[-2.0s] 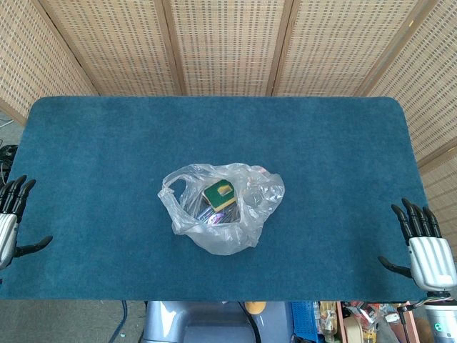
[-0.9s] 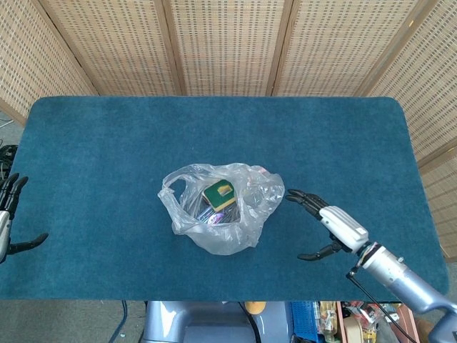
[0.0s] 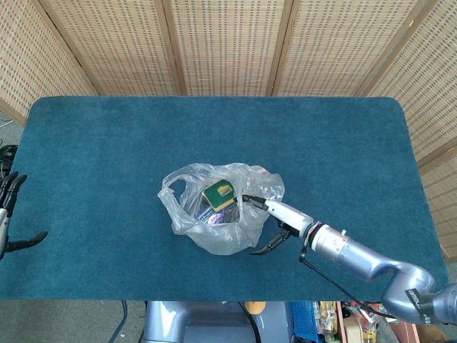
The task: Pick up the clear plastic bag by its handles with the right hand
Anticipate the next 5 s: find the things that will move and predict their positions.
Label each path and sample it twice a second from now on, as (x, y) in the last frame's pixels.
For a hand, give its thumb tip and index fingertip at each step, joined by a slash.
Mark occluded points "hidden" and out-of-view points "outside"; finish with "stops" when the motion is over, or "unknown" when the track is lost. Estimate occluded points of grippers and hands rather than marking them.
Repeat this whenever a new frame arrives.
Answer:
left robot hand: (47, 232)/(26, 175) (46, 232)/(25, 174) (48, 230)/(27, 174) (48, 229)/(28, 173) (64, 219)/(53, 163) (105, 211)/(112, 167) (149, 207)/(169, 177) (174, 191)/(184, 177) (174, 198)/(184, 187) (178, 196)/(191, 176) (184, 190)/(201, 169)
right robot hand: (251, 253)/(236, 198) (231, 250)/(218, 202) (222, 233)/(211, 193) (229, 218)/(206, 191) (242, 229)/(224, 217) (253, 232)/(235, 225) (259, 229)/(241, 222) (258, 231)/(239, 224) (256, 233)/(239, 226) (254, 223)/(239, 214) (242, 221)/(230, 206)

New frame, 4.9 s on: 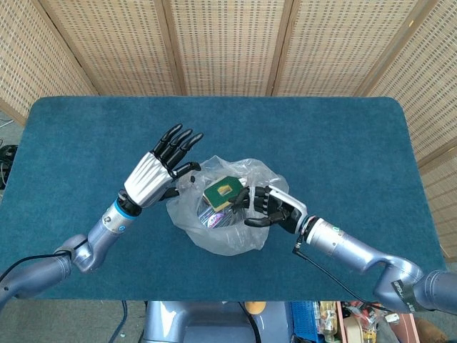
left robot hand: (183, 191)/(199, 170) (190, 189)/(208, 167) (196, 187)/(215, 166) (200, 187)/(219, 165) (201, 186)/(220, 165) (202, 186)/(221, 163) (203, 184)/(223, 161) (203, 182)/(224, 158) (203, 180)/(227, 147) (200, 179)/(225, 135) (194, 178)/(213, 133)
right robot hand: (245, 222)/(233, 208) (231, 218)/(218, 199) (221, 217)/(208, 198) (214, 215)/(206, 194) (210, 213)/(209, 179) (206, 213)/(212, 174) (203, 216)/(213, 171) (202, 217)/(215, 169) (204, 217)/(212, 168) (210, 214)/(206, 176) (216, 213)/(204, 188)

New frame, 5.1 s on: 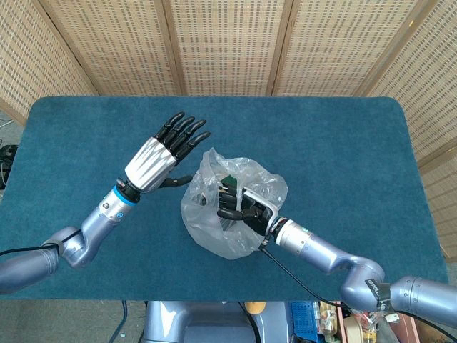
clear plastic bag with contents: (232, 204) (232, 202) (231, 198) (232, 195) (234, 191) (237, 190) (240, 188) (240, 188) (240, 190) (241, 194) (241, 198)
left robot hand: (192, 177)/(210, 134) (151, 167)/(162, 121) (126, 166)/(129, 117) (99, 171)/(93, 120) (81, 183)/(67, 132) (68, 200)/(48, 149) (56, 211)/(30, 161) (52, 216)/(24, 166) stops
right robot hand: (217, 213)/(204, 190) (221, 197)/(206, 187) (220, 186)/(208, 175) (226, 173)/(211, 168) (233, 168)/(216, 165) (240, 165)/(222, 162) (245, 158)/(224, 157) (242, 157)/(223, 158) (237, 162)/(223, 168) (233, 170)/(226, 182) (226, 187)/(225, 191)

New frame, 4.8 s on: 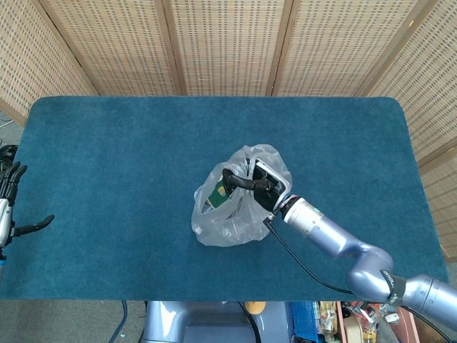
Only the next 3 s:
clear plastic bag with contents: (241, 197) (241, 201) (240, 204) (241, 207) (241, 203) (250, 187) (258, 175)
right robot hand: (229, 178)/(226, 190) (220, 200)/(222, 191) (216, 210)/(218, 198) (227, 207)/(228, 214) (233, 197)/(237, 206) (233, 164)/(236, 173) (233, 137)/(235, 146)

